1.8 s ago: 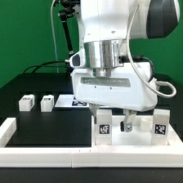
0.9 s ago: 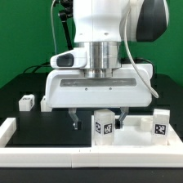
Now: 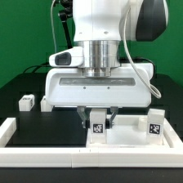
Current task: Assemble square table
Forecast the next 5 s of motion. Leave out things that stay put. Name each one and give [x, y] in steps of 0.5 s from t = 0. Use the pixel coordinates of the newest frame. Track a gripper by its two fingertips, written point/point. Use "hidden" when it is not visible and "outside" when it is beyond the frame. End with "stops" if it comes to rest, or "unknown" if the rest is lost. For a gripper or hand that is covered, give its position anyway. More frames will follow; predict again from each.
white square tabletop: [128, 134] [132, 135] [132, 135] [132, 134] [131, 134] [131, 135] stops
white table leg: [98, 127] [102, 128] stops
white table leg: [155, 127] [160, 127] [160, 127] [161, 128] [160, 128] stops
gripper: [90, 128]/[106, 128] [94, 128]/[107, 130] [98, 126]/[104, 131] [102, 126]/[101, 131] [104, 126]/[100, 131] [108, 118]/[102, 128] [112, 110]/[106, 120] [112, 110]/[106, 120] [104, 105]/[116, 111] [99, 107]/[118, 111] [91, 103]/[123, 103]

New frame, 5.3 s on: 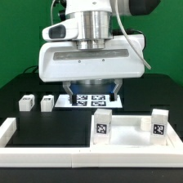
white square tabletop: [131, 135] [131, 135] [131, 135] [131, 135] [132, 135] [129, 134] [119, 130] [104, 126] [100, 125] [98, 124] [104, 125]
white table leg: [102, 127] [102, 127] [102, 127] [103, 127] [104, 128] [102, 127] [98, 124] [93, 120] [108, 118] [117, 117] [128, 116]
white table leg: [159, 128] [159, 128] [159, 128] [160, 128] [161, 127] [158, 126] [149, 120] [135, 111] [132, 105] [126, 103] [126, 101]
gripper: [77, 103]/[109, 101] [74, 116]/[104, 114] [82, 138]/[111, 138] [85, 139]/[106, 139] [92, 139]/[94, 139] [92, 139]/[94, 139] [82, 135]/[84, 134] [73, 134]/[75, 134] [78, 136]/[79, 136] [99, 140]/[99, 139] [100, 140]/[100, 139]

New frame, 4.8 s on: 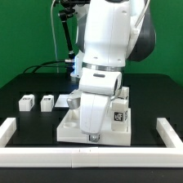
white square tabletop: [96, 124] [114, 125] [114, 126] [108, 127] [99, 128] [95, 130] [98, 131] [99, 130] [98, 131] [96, 134] [108, 135]
white table leg: [120, 116] [141, 116] [145, 113] [139, 112] [128, 111] [122, 111] [121, 110] [121, 109] [120, 110] [118, 112] [129, 112]
white table leg: [122, 102] [133, 101] [122, 102] [109, 103] [93, 103] [80, 104] [76, 104] [77, 102] [75, 103] [72, 109] [82, 112]
gripper: [95, 140]/[96, 139] [119, 141]/[118, 139] [121, 142]/[120, 141] [135, 143]/[133, 142] [132, 141]/[129, 141] [133, 139]/[130, 138] [133, 138]/[130, 138] [135, 137]/[132, 136] [133, 137]/[130, 137] [125, 139]/[122, 139] [141, 139]/[137, 139]

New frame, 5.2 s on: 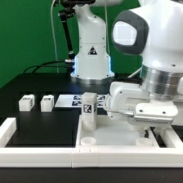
white square tabletop: [116, 135] [119, 134] [118, 134] [117, 135] stops
white table leg: [89, 112] [92, 109] [92, 110] stops
gripper: [150, 140]/[147, 139] [154, 138]/[151, 138] [151, 138]/[139, 137] [153, 140]/[125, 136] [153, 140]/[125, 136] [140, 111]/[111, 103] [83, 98]/[56, 88] [69, 99]/[48, 86] [61, 101]/[50, 87] [41, 101]/[43, 88] [37, 101]/[47, 90]

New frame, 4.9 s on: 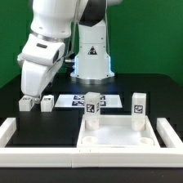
gripper: [38, 101]/[46, 89] [29, 100]/[47, 93] [33, 100]/[56, 96] [35, 100]/[58, 101] [32, 98]/[55, 97] [35, 103]/[58, 101] [38, 104]/[61, 102] [40, 105]/[62, 103] [36, 103]/[56, 99] [42, 102]/[52, 101] [43, 102]/[52, 101]

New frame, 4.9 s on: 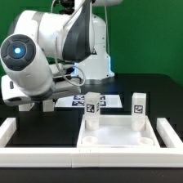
white table leg: [49, 104] [48, 100] [50, 80] [54, 71] [56, 72] [73, 74] [93, 70] [92, 74] [154, 103] [154, 105] [151, 110]
gripper: [43, 102]/[52, 101] [42, 98]/[52, 96] [43, 77]/[54, 75] [47, 74]/[58, 72] [46, 62]/[58, 60] [64, 62]/[78, 61] [86, 55]/[101, 55] [85, 60]/[100, 60] [141, 84]/[156, 82] [144, 89]/[160, 87] [144, 94]/[159, 93]

